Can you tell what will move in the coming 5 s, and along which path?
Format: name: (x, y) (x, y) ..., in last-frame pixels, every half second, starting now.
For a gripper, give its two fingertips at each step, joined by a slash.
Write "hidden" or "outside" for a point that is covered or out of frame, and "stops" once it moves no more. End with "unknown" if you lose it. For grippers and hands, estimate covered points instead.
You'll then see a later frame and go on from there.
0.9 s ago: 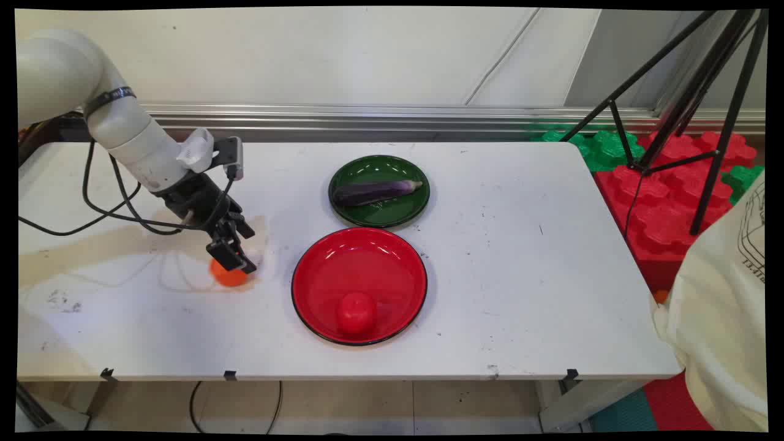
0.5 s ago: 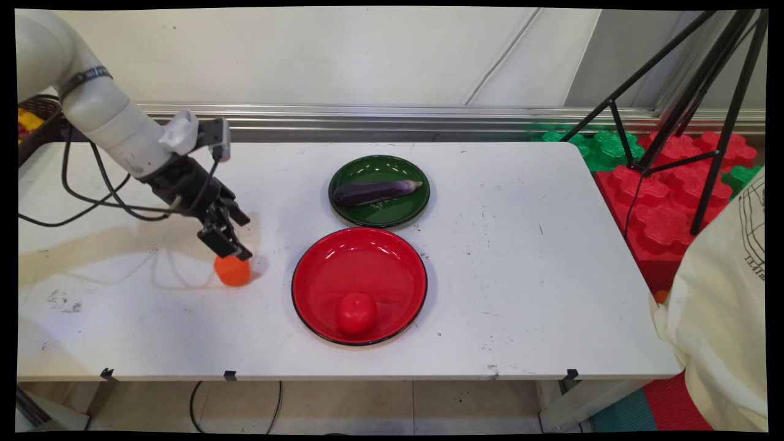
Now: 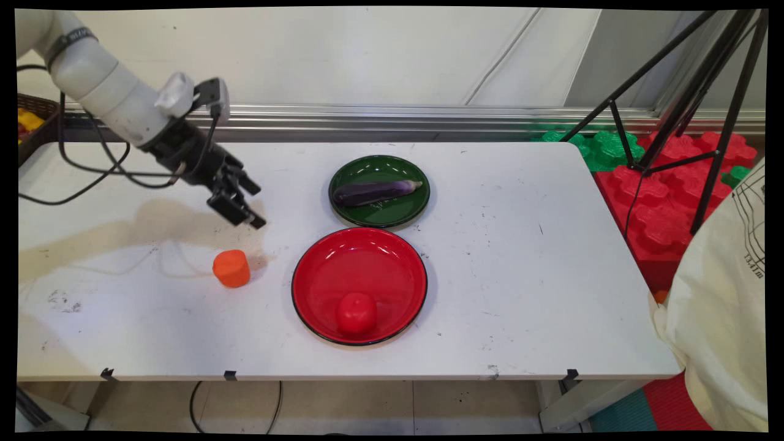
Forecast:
purple eggplant: (375, 191) (375, 191) (375, 191) (375, 191) (375, 191) (375, 191) (375, 190) (374, 186) (372, 181) (357, 167) (322, 160)
black robot gripper: (262, 225)/(257, 191) (286, 196)/(279, 164) (307, 195)/(301, 166) (328, 196)/(323, 170) (347, 198)/(342, 174) (351, 200)/(345, 179) (354, 202)/(347, 182) (349, 197)/(345, 179) (345, 192)/(342, 176) (328, 178)/(326, 162) (293, 170)/(292, 154)

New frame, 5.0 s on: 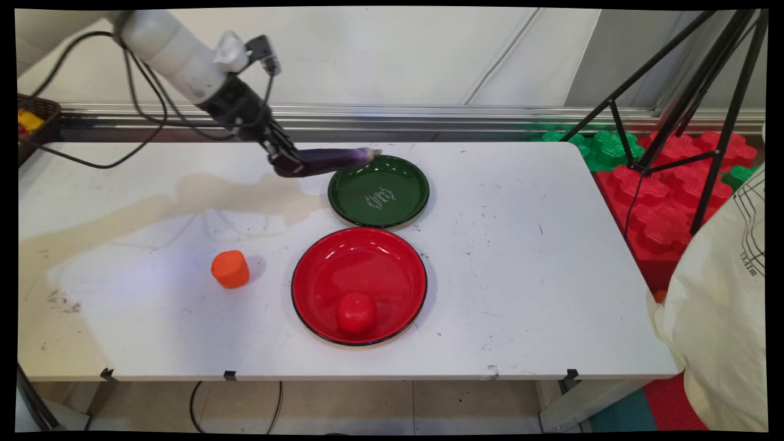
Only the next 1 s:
purple eggplant: (322, 160) (286, 174) (250, 187)
black robot gripper: (293, 170)/(292, 154) (256, 182)/(257, 165) (219, 193)/(222, 176)

